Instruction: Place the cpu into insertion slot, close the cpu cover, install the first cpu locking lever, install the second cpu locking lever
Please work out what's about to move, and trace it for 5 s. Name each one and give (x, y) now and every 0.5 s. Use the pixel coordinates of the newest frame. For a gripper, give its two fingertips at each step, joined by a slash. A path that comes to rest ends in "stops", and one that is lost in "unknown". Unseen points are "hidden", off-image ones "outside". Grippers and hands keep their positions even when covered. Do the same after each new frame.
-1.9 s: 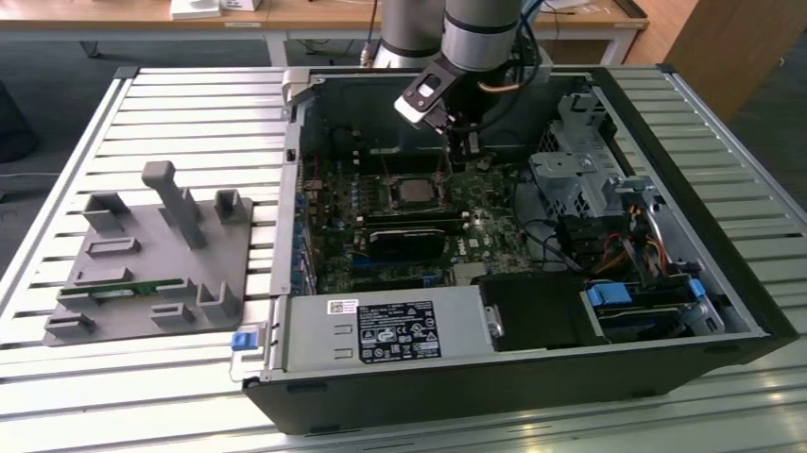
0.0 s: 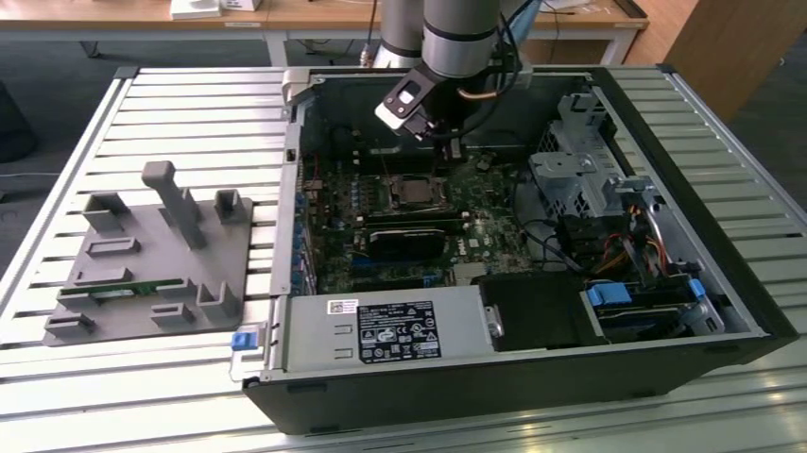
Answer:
first metal CPU locking lever: (439, 181) (435, 184) (433, 186) (429, 189) (426, 193) (424, 196) (422, 198) stops
gripper: (438, 183)/(438, 183) (430, 184)/(430, 184) (426, 188)/(426, 188) (416, 190)/(416, 190) (412, 192)/(412, 192) (407, 194)/(407, 194) (405, 196)/(405, 195) stops

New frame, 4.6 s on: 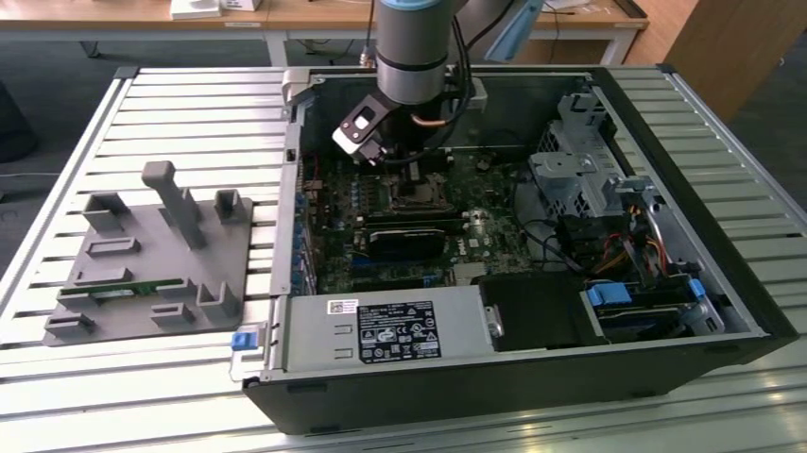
gripper: (404, 201)/(404, 200) (406, 200)/(406, 200) (407, 194)/(407, 193) (410, 193)/(410, 192) (414, 193)/(414, 192) (416, 192)/(416, 192) (418, 192)/(418, 192) (418, 191)/(418, 191) (419, 188)/(419, 187) (419, 182)/(419, 182) (420, 176)/(420, 176)

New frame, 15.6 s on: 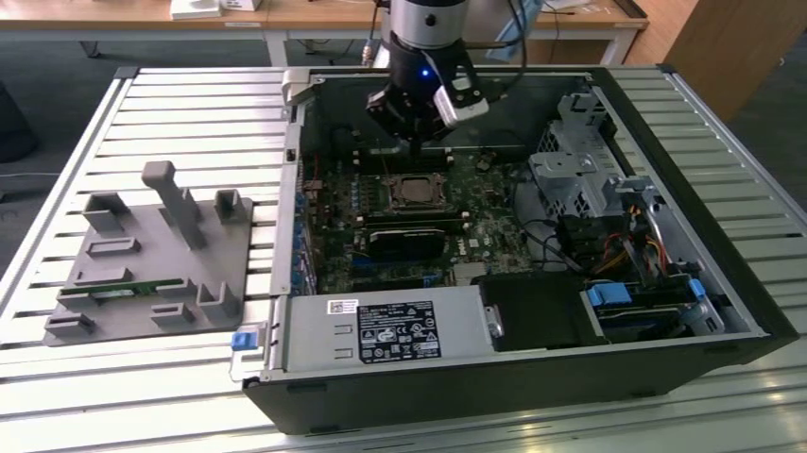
gripper: (413, 166)/(412, 166) (409, 167)/(408, 167) (407, 167)/(406, 167) (399, 167)/(399, 167) (390, 168)/(390, 168) (385, 168)/(384, 168) (378, 167)/(377, 167) (373, 165)/(372, 165) (370, 162)/(370, 162) stops

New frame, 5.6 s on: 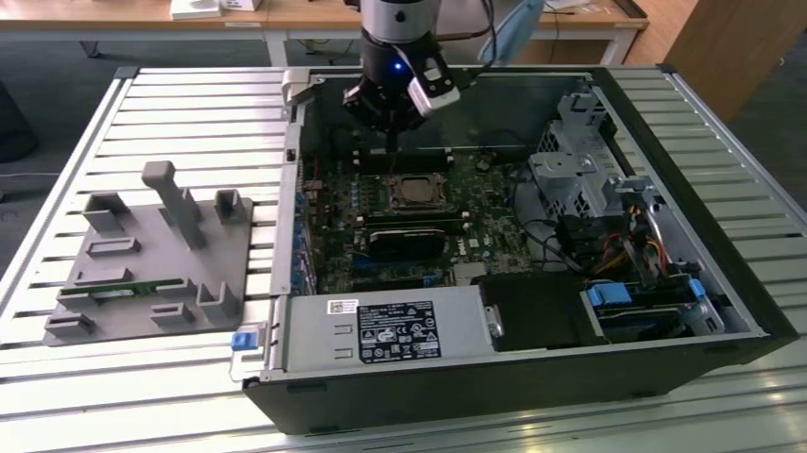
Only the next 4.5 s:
second metal CPU locking lever: (393, 161) (410, 166) stops
gripper: (389, 157)/(388, 157) (399, 157)/(399, 157) (399, 156)/(399, 156) (402, 159)/(402, 159) (406, 162)/(406, 162) (409, 164)/(409, 164) (411, 167)/(410, 167) (414, 167)/(413, 167) stops

